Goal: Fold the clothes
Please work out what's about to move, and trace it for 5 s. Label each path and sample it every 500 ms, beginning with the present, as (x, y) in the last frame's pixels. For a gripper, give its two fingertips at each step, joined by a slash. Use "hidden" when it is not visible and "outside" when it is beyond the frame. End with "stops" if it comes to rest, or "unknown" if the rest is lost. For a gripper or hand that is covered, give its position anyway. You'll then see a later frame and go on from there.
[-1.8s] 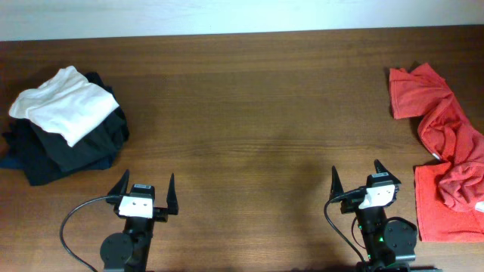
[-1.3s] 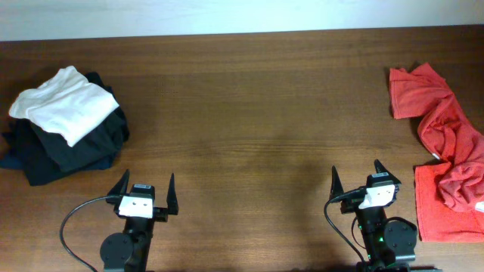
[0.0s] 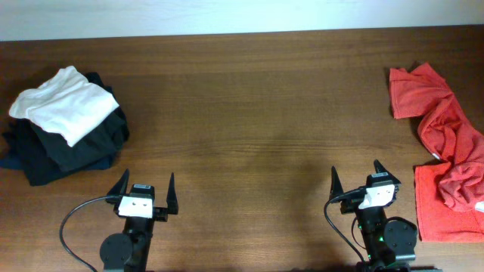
red T-shirt: (449, 157) (449, 157) (449, 157) (449, 157) (445, 150) (366, 151) (349, 149) (336, 148) (338, 148) (337, 146) (329, 141)
robot's left gripper: (128, 171)/(170, 175) (130, 161)/(171, 167) (132, 152)/(172, 158) (133, 152)/(173, 158) (133, 152)/(173, 158) (133, 152)/(173, 158) (147, 143)/(185, 153) (203, 158)/(230, 169) (241, 170)/(247, 170) (240, 141)/(240, 141) (233, 142)/(233, 142)
robot's right gripper: (334, 168)/(373, 162) (339, 166)/(379, 160) (357, 149)/(396, 156) (415, 187)/(441, 215) (415, 191)/(415, 192) (295, 164)/(295, 164) (274, 155)/(304, 152) (303, 159)/(336, 163) (303, 160)/(336, 164) (283, 159)/(309, 158) (292, 163)/(292, 163)

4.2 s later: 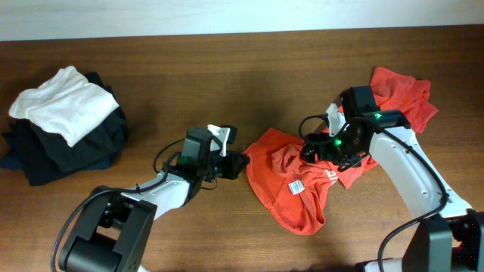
red T-shirt: (339, 147) (337, 145) (319, 138) (301, 135) (291, 135) (288, 135) (265, 121) (255, 118) (255, 118) (248, 120) (239, 124)
robot's left gripper: (247, 159)/(247, 159) (238, 143)/(238, 143) (211, 124)/(211, 124) (145, 71)/(168, 66) (199, 149)/(226, 144) (242, 168)/(243, 168) (163, 122)/(192, 110) (213, 157)/(244, 148) (226, 153)/(243, 148) (234, 149)/(234, 149) (161, 174)/(161, 174)
robot's right gripper: (301, 156)/(329, 159) (275, 162)/(299, 161) (317, 168)/(317, 168) (297, 195)/(317, 193) (337, 175)/(371, 181) (348, 173)/(385, 184) (347, 172)/(385, 183) (347, 171)/(385, 181) (347, 171)/(385, 181) (347, 171)/(385, 181) (357, 152)/(393, 166)

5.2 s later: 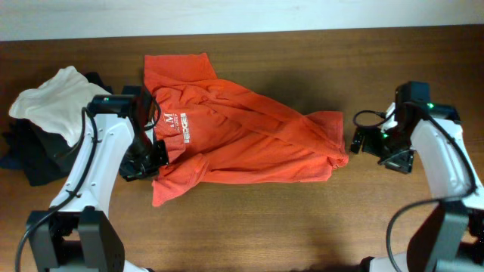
red T-shirt: (232, 130) (232, 131) (235, 118) (233, 117) (234, 119) (236, 125) (247, 123) (252, 121) (252, 121) (254, 121) (270, 119)
robot's left gripper: (155, 178)/(155, 178) (156, 181)/(156, 181) (156, 178)/(156, 178) (156, 176)/(156, 176) (157, 174)/(157, 174) (157, 173)/(157, 173) (157, 173)/(157, 173) (157, 171)/(157, 171) (157, 170)/(157, 170) (157, 169)/(157, 169) (157, 128)/(157, 128)
robot's right gripper: (349, 150)/(383, 164) (324, 151)/(341, 155) (354, 88)/(357, 89) (338, 113)/(375, 117) (325, 117)/(357, 121) (341, 133)/(341, 133) (352, 85)/(387, 89) (339, 126)/(368, 129) (330, 130)/(352, 133) (337, 144)/(338, 144) (380, 106)/(380, 106)

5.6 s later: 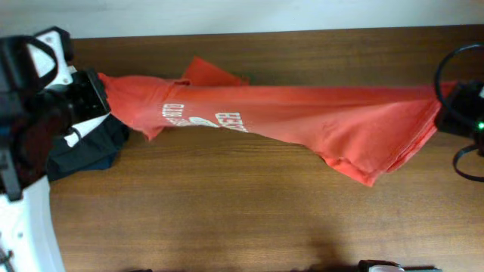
red T-shirt: (287, 117) (263, 90) (261, 19) (275, 84) (277, 131) (278, 133) (278, 124) (278, 123) (278, 124) (273, 130) (268, 135)
robot's left gripper: (107, 88)/(107, 88) (133, 12)/(133, 12) outside (168, 103)/(168, 103) (173, 204)/(173, 204) (167, 174)/(167, 174) (172, 137)/(173, 136) (153, 162)/(179, 149) (161, 171)/(173, 165) (159, 199)/(159, 199) (148, 201)/(159, 197)
robot's right gripper: (454, 91)/(454, 91) (407, 20)/(408, 20) outside (412, 114)/(412, 114) (397, 196)/(397, 196) (405, 172)/(405, 172) (395, 129)/(399, 131) (376, 146)/(398, 157) (380, 172)/(389, 176) (402, 195)/(402, 195) (368, 164)/(389, 179)

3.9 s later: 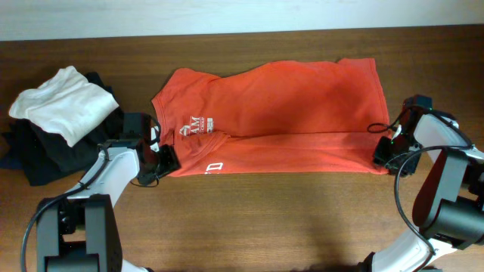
red T-shirt: (278, 123) (273, 129) (268, 134) (268, 140) (270, 155) (269, 158) stops
robot's left gripper: (158, 171)/(176, 163) (162, 196)/(162, 196) (148, 201)/(159, 197) (149, 202)/(158, 198) (152, 211)/(155, 210) (142, 129)/(167, 120) (153, 111)/(176, 105) (167, 101)/(190, 98) (168, 103)/(190, 100) (168, 100)/(186, 98) (176, 104)/(176, 104)
robot's right gripper: (377, 168)/(389, 173) (400, 194)/(400, 194) (369, 166)/(390, 180) (379, 177)/(379, 177) (403, 194)/(410, 200) (400, 167)/(420, 184) (416, 184)/(444, 205) (413, 180)/(441, 203) (409, 177)/(437, 200) (409, 177)/(436, 200) (403, 164)/(430, 186)

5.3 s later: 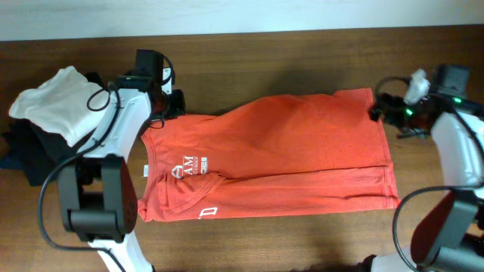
red T-shirt: (271, 160) (271, 160) (271, 160) (271, 169) (271, 179) (272, 187) stops
robot's left gripper: (175, 110)/(175, 110) (177, 117)/(177, 117) (177, 118)/(177, 118) (172, 119)/(172, 119) (164, 158)/(164, 158) (159, 184)/(159, 184) (146, 193)/(163, 191) (164, 177)/(182, 174) (216, 158)/(235, 161) (224, 162)/(238, 165) (240, 173)/(240, 173)
robot's right gripper: (367, 109)/(399, 121) (351, 86)/(378, 93) (363, 93)/(366, 94) (392, 108)/(393, 108) (410, 150)/(410, 150) (419, 171)/(419, 171) (405, 182)/(423, 189) (389, 176)/(423, 189) (378, 178)/(413, 192) stops

